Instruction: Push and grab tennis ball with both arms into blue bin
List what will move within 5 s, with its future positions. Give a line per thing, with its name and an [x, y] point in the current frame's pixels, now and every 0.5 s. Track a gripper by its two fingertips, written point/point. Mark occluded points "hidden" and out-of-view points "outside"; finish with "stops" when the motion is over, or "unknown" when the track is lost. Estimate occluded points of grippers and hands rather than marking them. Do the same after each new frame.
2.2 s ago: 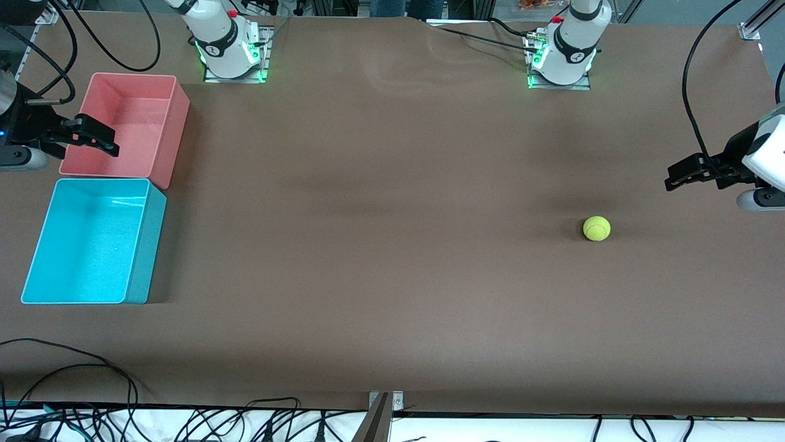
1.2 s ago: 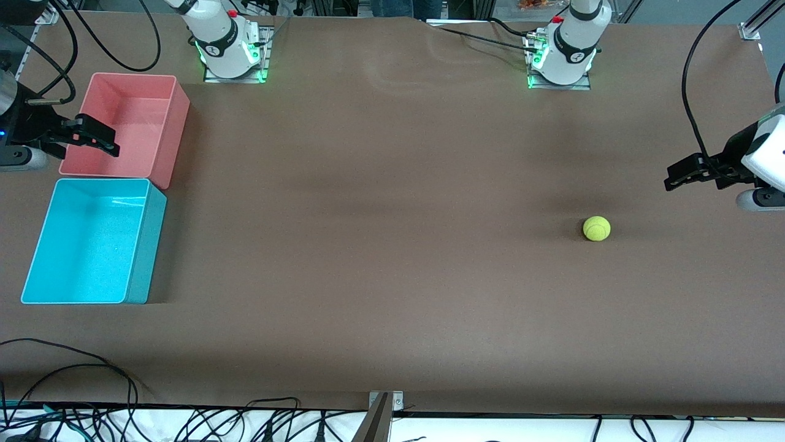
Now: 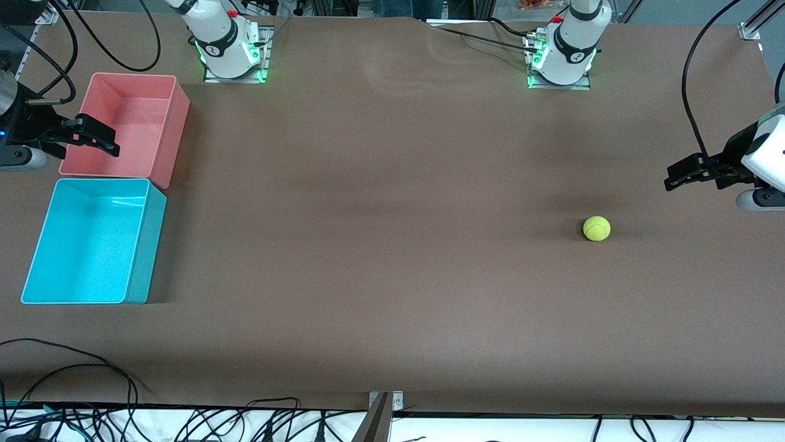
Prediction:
robot's left gripper: [668, 185]/[716, 184] [668, 185]/[716, 184] [668, 185]/[716, 184] [668, 185]/[716, 184] [668, 185]/[716, 184] [668, 185]/[716, 184] [668, 185]/[716, 184] [668, 185]/[716, 184] [666, 187]/[713, 185] [678, 191]/[698, 190] [681, 182]/[682, 182]

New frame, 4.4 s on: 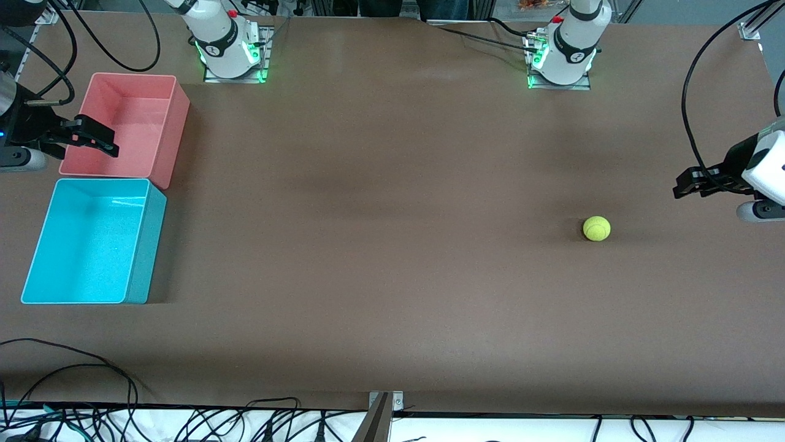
yellow tennis ball: [596, 228] [596, 228] [596, 228] [596, 228] [596, 228] [596, 228] [596, 228] [565, 229] [466, 229] [378, 228] [304, 225]
robot's left gripper: [676, 193]/[702, 191] [682, 183]/[683, 182] [666, 197]/[666, 196] [651, 216]/[651, 216] [629, 227]/[629, 227] [624, 228]/[624, 228] [656, 222]/[656, 222] [584, 224]/[584, 224] [599, 223]/[599, 222] [648, 227]/[648, 226] [679, 229]/[679, 229]
robot's right gripper: [66, 154]/[114, 152] [67, 154]/[115, 152] [67, 154]/[115, 152] [67, 154]/[115, 152] [67, 154]/[115, 152] [67, 154]/[115, 152] [67, 154]/[115, 152] [67, 154]/[115, 152] [67, 154]/[115, 152] [79, 156]/[126, 153] [91, 159]/[137, 156]

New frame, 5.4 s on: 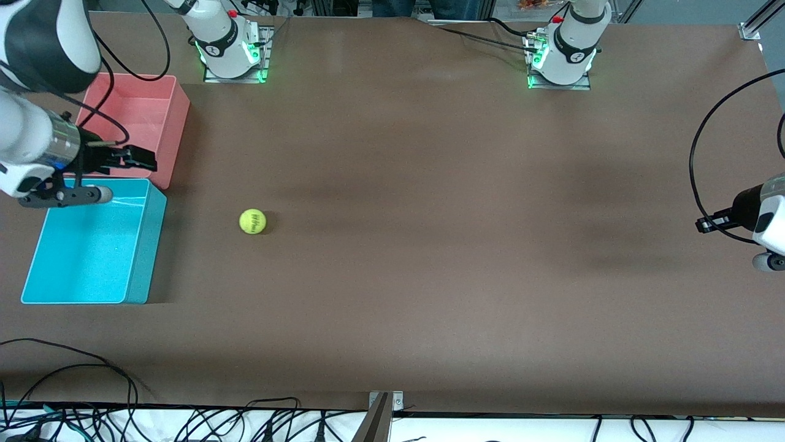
yellow tennis ball: [253, 221] [202, 215] [175, 208] [185, 202] [184, 201] [183, 200] [164, 199] [127, 198] [122, 201] [131, 206] [135, 208]
robot's left gripper: [700, 226]/[701, 226] [688, 220]/[722, 219] [695, 218]/[745, 218] [718, 209]/[771, 206] [721, 193]/[771, 189] [692, 161]/[741, 158] [686, 162]/[735, 160] [686, 159]/[737, 157] stops
robot's right gripper: [110, 170]/[153, 167] [156, 199]/[192, 196] [164, 206]/[199, 200] [166, 206]/[200, 200] [175, 202]/[207, 196] [181, 201]/[204, 197] [151, 200]/[176, 196] [105, 196]/[130, 191] [114, 205]/[135, 198] [120, 208]/[144, 201] [105, 207]/[134, 197]

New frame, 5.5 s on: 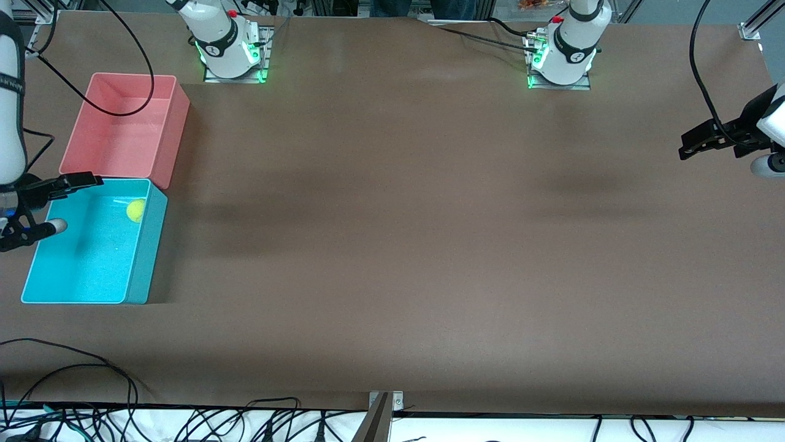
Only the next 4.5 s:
robot's right gripper: [67, 192]/[100, 180] [93, 184]/[135, 176] [99, 187]/[144, 187] [84, 154]/[128, 156] [77, 149]/[121, 150] stops

